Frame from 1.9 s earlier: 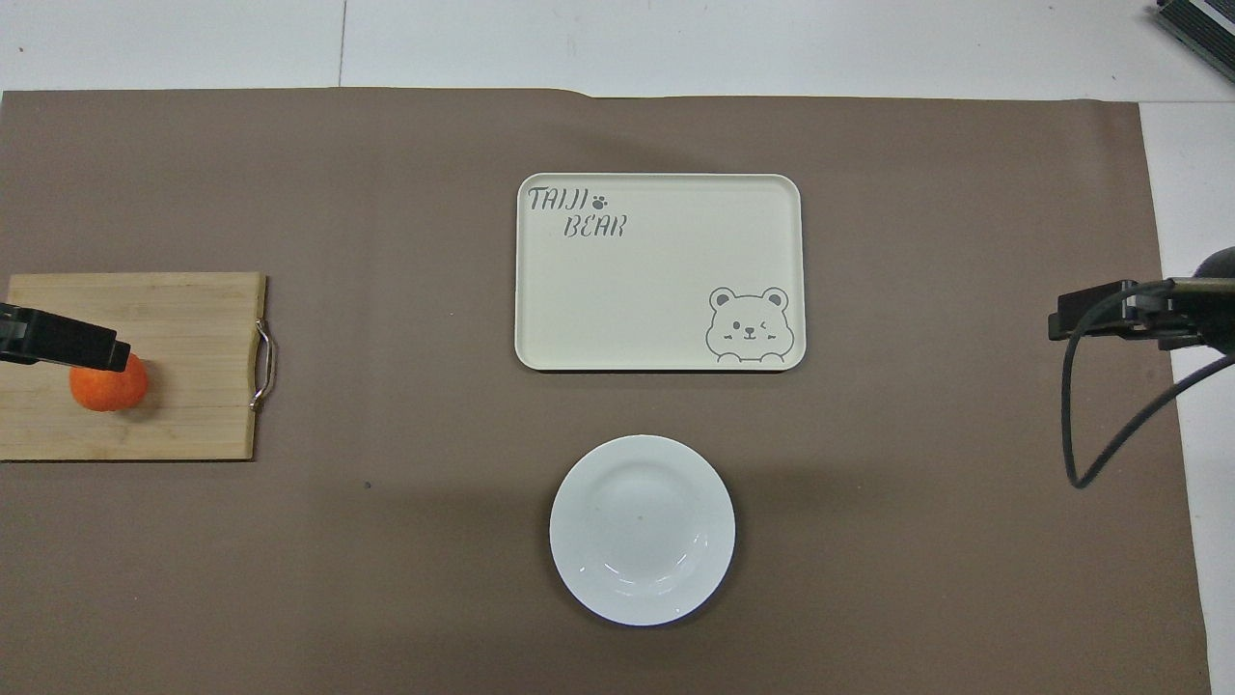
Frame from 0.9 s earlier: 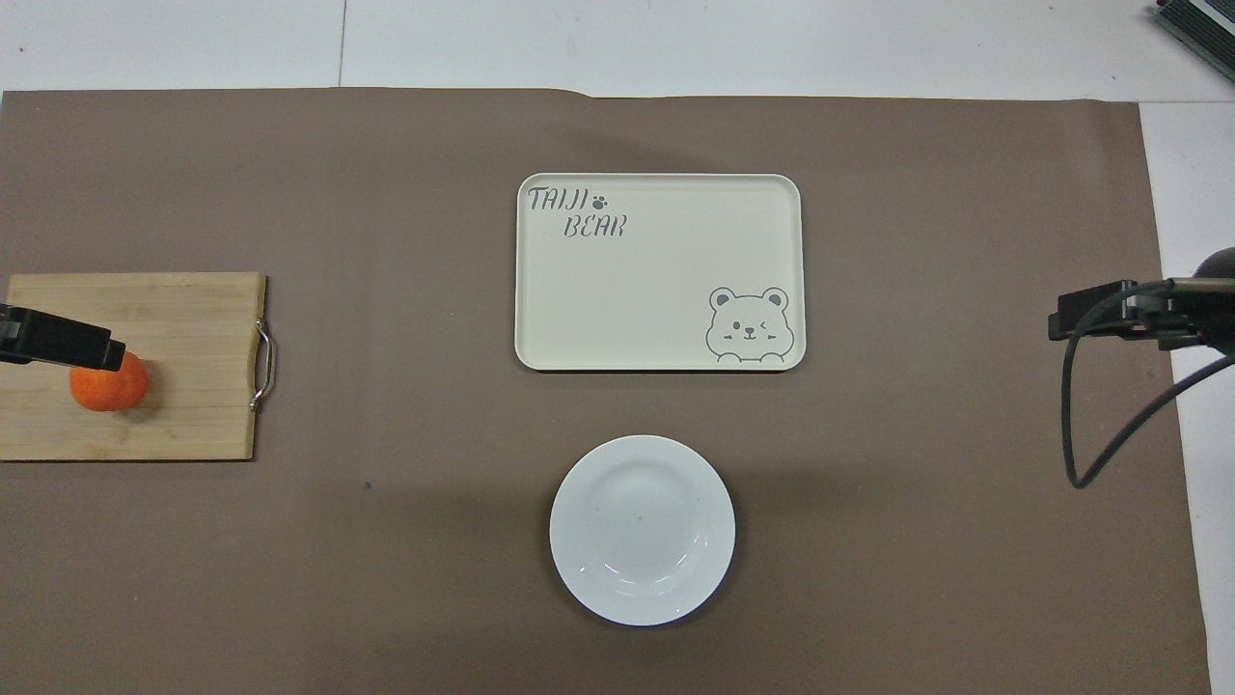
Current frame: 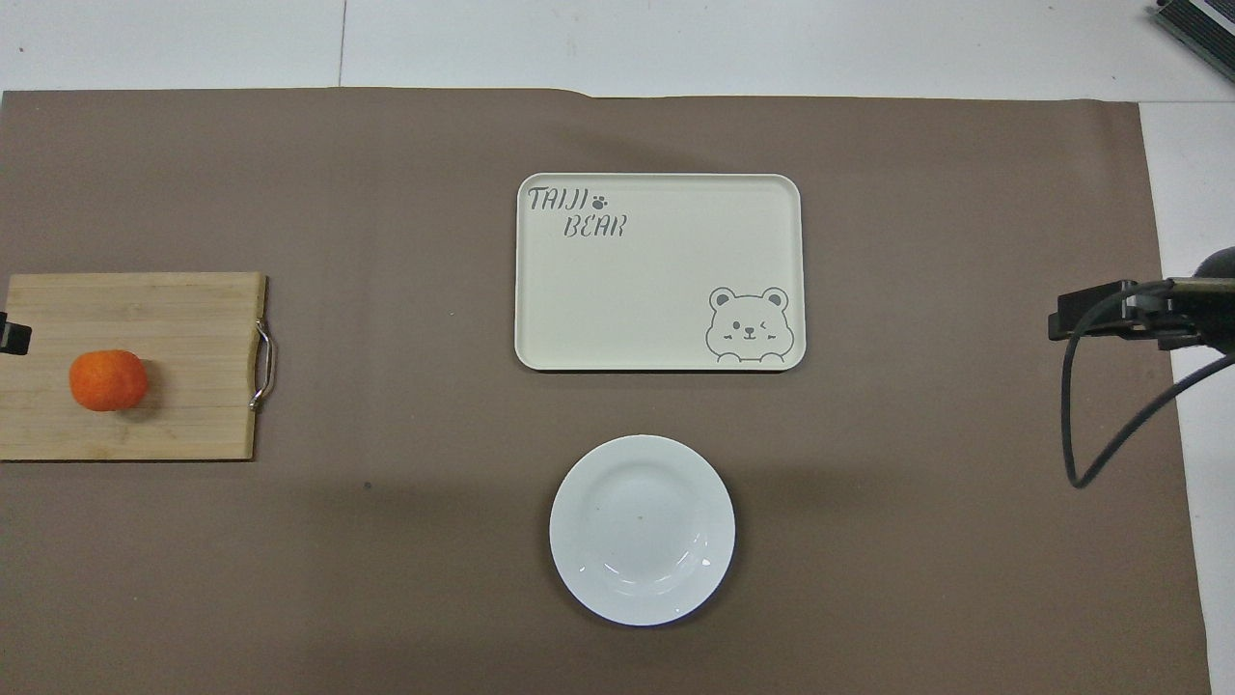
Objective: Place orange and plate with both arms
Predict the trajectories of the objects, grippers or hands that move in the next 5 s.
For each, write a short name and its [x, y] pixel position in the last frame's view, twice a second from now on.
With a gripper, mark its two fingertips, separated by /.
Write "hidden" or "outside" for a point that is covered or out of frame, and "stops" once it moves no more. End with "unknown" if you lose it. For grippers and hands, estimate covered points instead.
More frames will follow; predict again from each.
orange: [108, 380] [108, 380] [108, 380] [108, 380] [105, 380] [103, 382] [168, 361] [309, 357] [433, 400] [563, 490] [642, 549]
robot's left gripper: outside [2, 340]/outside [80, 373]/[0, 365] [119, 375]/[47, 369] [134, 378]/[70, 373] [134, 381]/[78, 375] [241, 359]/[187, 340] [375, 370]/[325, 341] [509, 441]/[464, 408] [625, 517]/[574, 483] [673, 564]/[621, 532]

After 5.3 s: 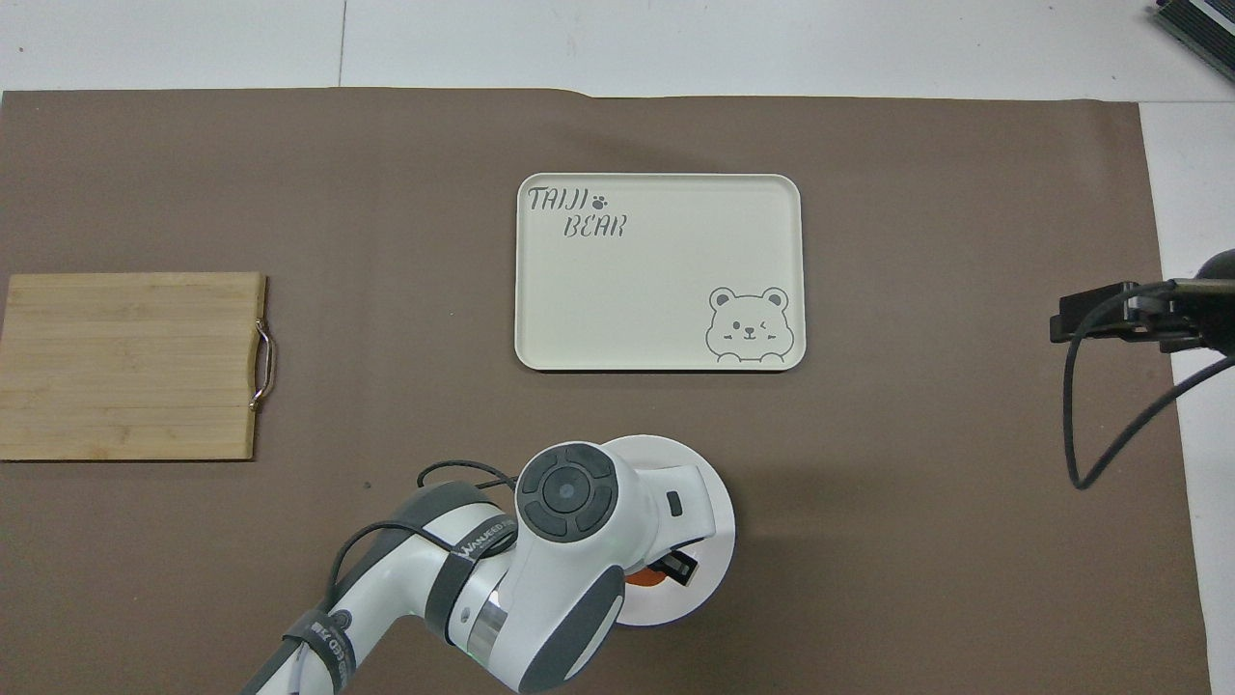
robot's left gripper: [676, 551]/[625, 520] [679, 549]/[623, 515] [666, 522]/[599, 486] [533, 425]/[455, 394] [355, 320]/[260, 297] [172, 329]/[55, 301] [120, 346]/[5, 325] [91, 344]/outside stops
robot's right gripper: [1164, 344]/[1061, 333] [1146, 348]/[1047, 337] [1104, 359]/[1012, 354] [1017, 383]/[942, 377] [943, 443]/[884, 443] [893, 465]/[844, 462] [844, 483]/[804, 480] [801, 498]/[761, 497] [766, 515]/[729, 516] [751, 526]/[716, 525] [728, 534]/[691, 532]

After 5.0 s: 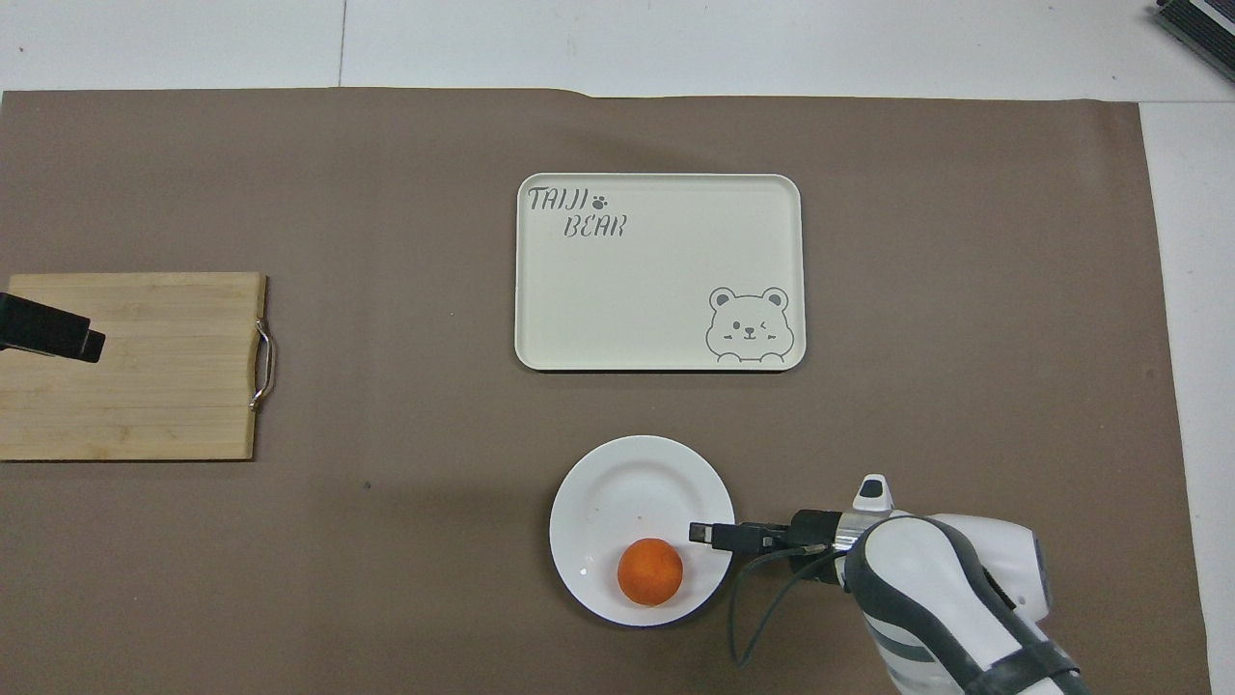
orange: [650, 571] [650, 571] [649, 571] [634, 565] [604, 556] [599, 503] [599, 475] [583, 461] [600, 406] [644, 321] [661, 239]
white round plate: [643, 529] [643, 529] [641, 529] [636, 528] [631, 527] [628, 521] [624, 508] [619, 484] [630, 435] [668, 359] [686, 276]
robot's right gripper: [728, 534]/[691, 532] [725, 533]/[692, 531] [717, 532]/[695, 530] [713, 530]/[700, 529] [706, 527]/[704, 527] [702, 517]/[700, 517] [699, 507]/[697, 507] [696, 483]/[694, 483] [704, 444]/[702, 443] [750, 375]/[748, 374] [771, 281]/[770, 280]

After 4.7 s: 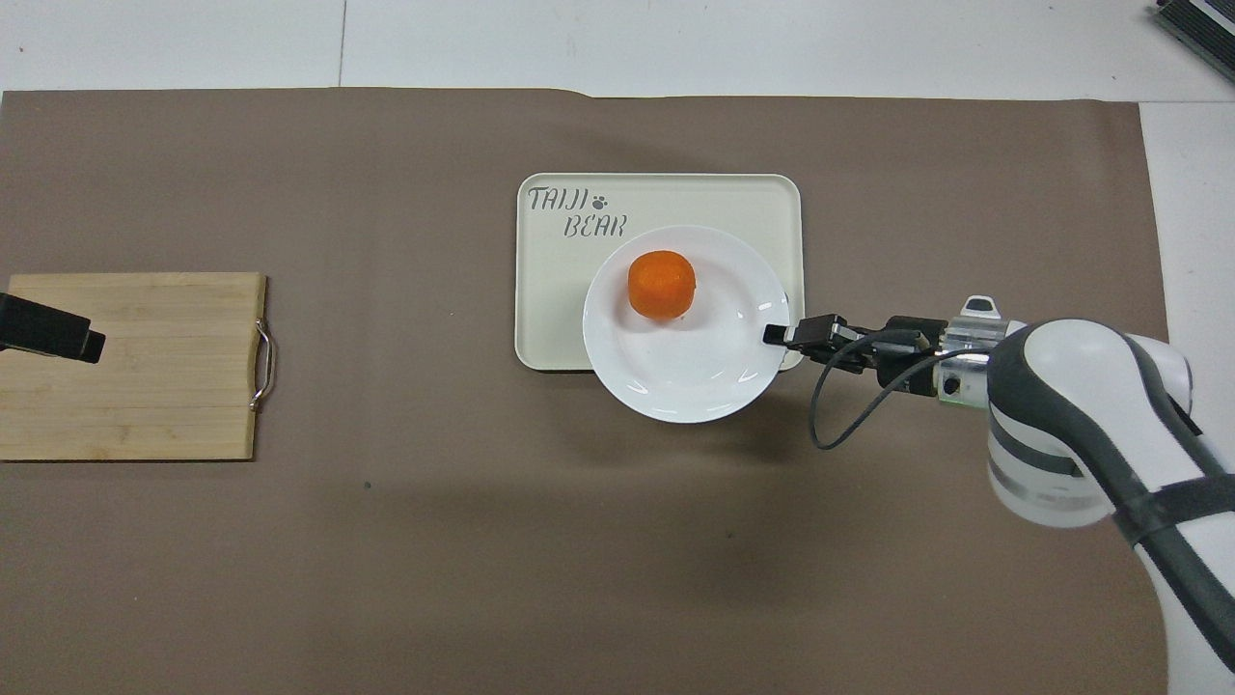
orange: [660, 284] [662, 205] [637, 239] [625, 265] stops
white round plate: [685, 322] [687, 241] [660, 272] [650, 297] stops
robot's right gripper: [766, 336]/[765, 335] [764, 261]/[762, 259] [735, 287]/[733, 285] [724, 306]/[722, 305] [720, 310]/[718, 309] [719, 313]/[718, 312] [717, 313]/[715, 312] [723, 311]/[711, 305] [758, 293]/[724, 274] [841, 264]/[794, 260] [923, 252]/[859, 261]

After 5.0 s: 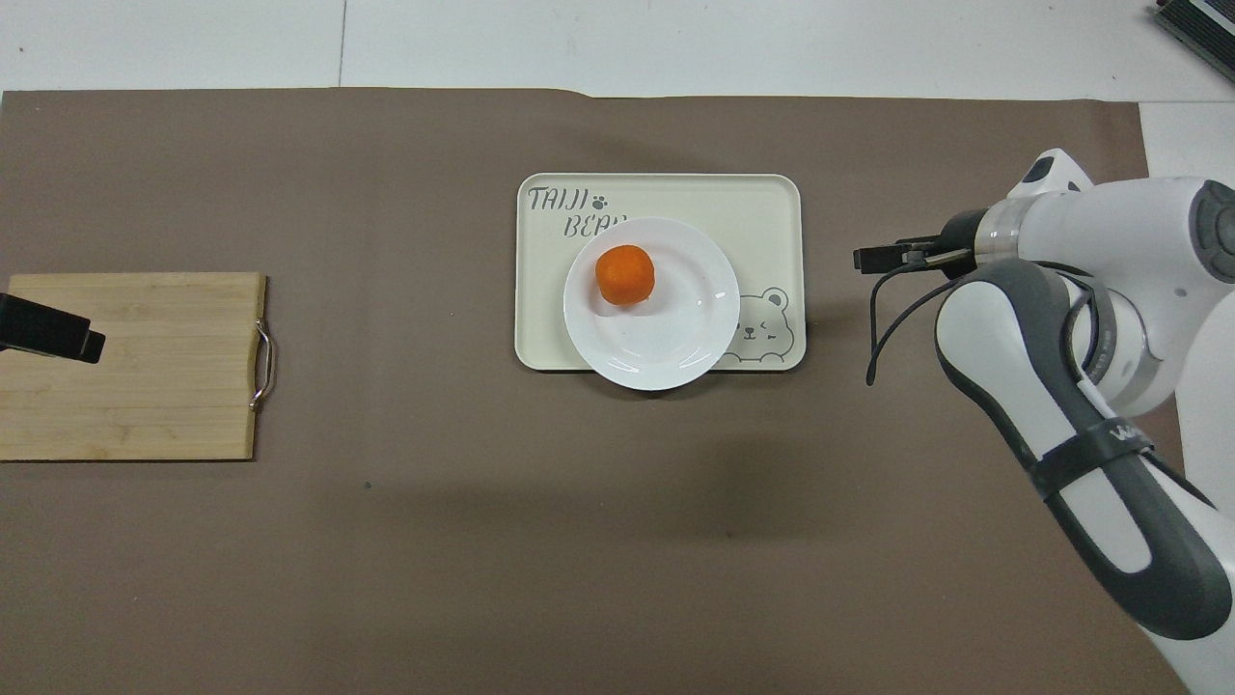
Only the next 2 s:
robot's right gripper: [923, 252]/[859, 261] [993, 282]/[914, 281] [1061, 310]/[972, 308] [1131, 329]/[1032, 326] [1194, 354]/[1085, 350]

